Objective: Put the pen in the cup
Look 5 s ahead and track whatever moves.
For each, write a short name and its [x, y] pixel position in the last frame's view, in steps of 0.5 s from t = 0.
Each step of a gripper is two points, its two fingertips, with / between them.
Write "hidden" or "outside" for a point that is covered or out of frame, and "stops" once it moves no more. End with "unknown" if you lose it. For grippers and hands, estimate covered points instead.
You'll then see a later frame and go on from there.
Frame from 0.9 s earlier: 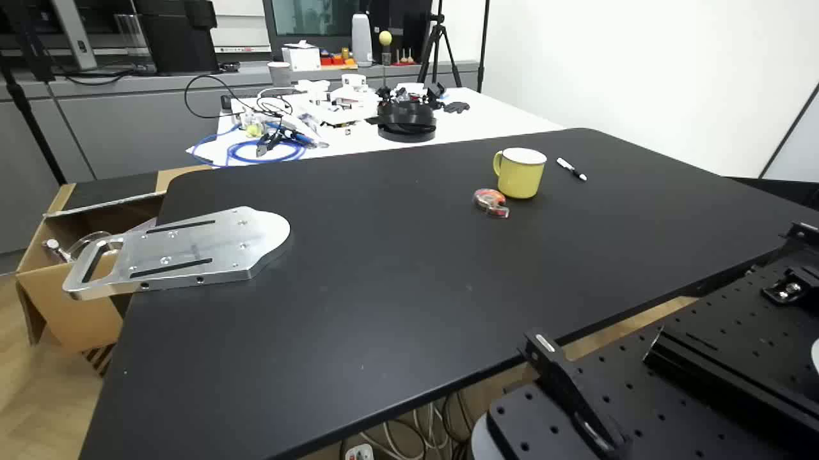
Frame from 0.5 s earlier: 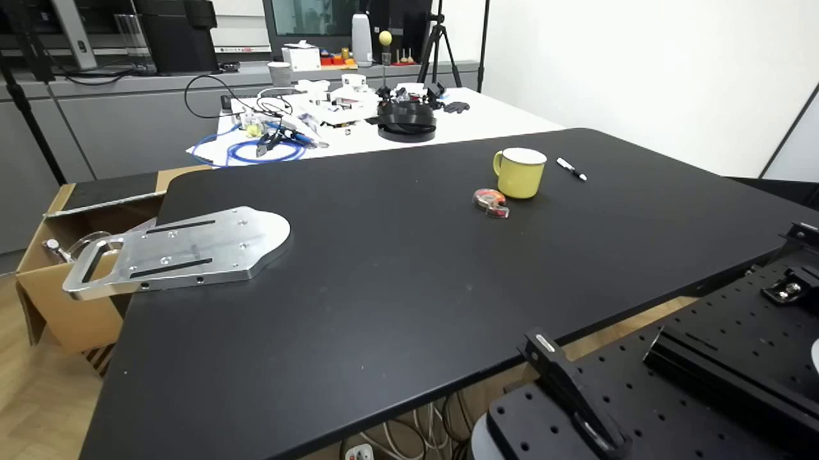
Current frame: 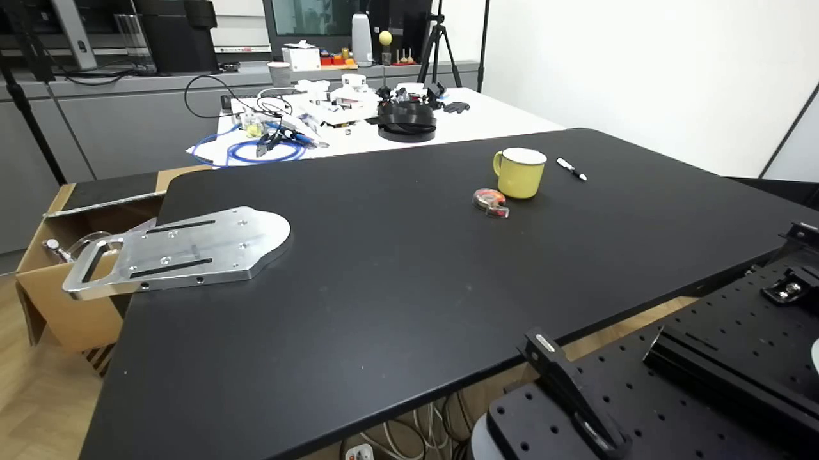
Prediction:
gripper: outside outside outside outside outside outside [603, 39]/[570, 36] [603, 78]/[571, 74] [606, 113]/[576, 109] [606, 116]/[576, 112] [603, 124]/[574, 122]

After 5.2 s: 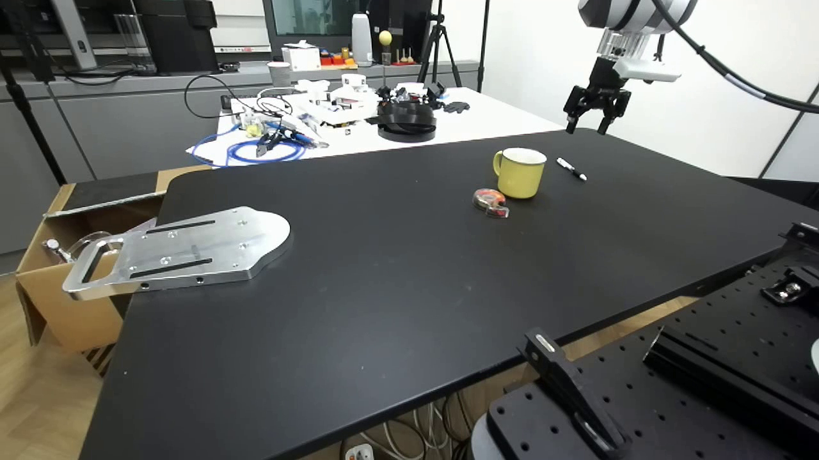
black and white pen: [572, 169] [572, 169] [572, 169] [572, 169] [573, 167] [572, 155] [575, 123] [569, 121] [547, 127] [531, 146] [522, 169]
gripper: [599, 134]/[571, 134] [594, 155]/[564, 156] [596, 166]/[566, 167] [587, 174]/[569, 176] [580, 174]/[575, 174] [577, 159]/[572, 159] [584, 122]/[579, 122] [585, 113]/[579, 112] [555, 114]/[549, 113] [546, 132]/[540, 131] [552, 138]/[528, 135]

